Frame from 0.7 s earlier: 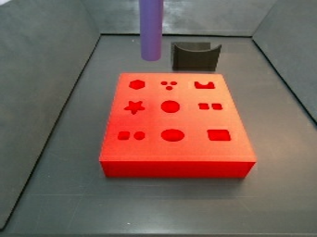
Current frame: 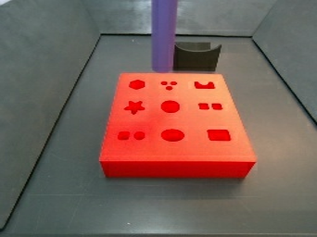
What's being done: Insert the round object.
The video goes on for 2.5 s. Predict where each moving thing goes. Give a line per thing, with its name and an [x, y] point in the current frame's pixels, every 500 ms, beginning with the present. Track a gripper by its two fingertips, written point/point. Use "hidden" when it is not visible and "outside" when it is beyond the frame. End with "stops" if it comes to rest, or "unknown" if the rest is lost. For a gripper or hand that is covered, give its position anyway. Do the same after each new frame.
purple cylinder: [164, 21] [172, 38] [173, 55] [173, 67] [170, 75] [169, 89]
robot gripper: outside outside [160, 34]/[190, 35] [161, 46]/[190, 46] [158, 55]/[186, 56] [158, 74]/[183, 75]

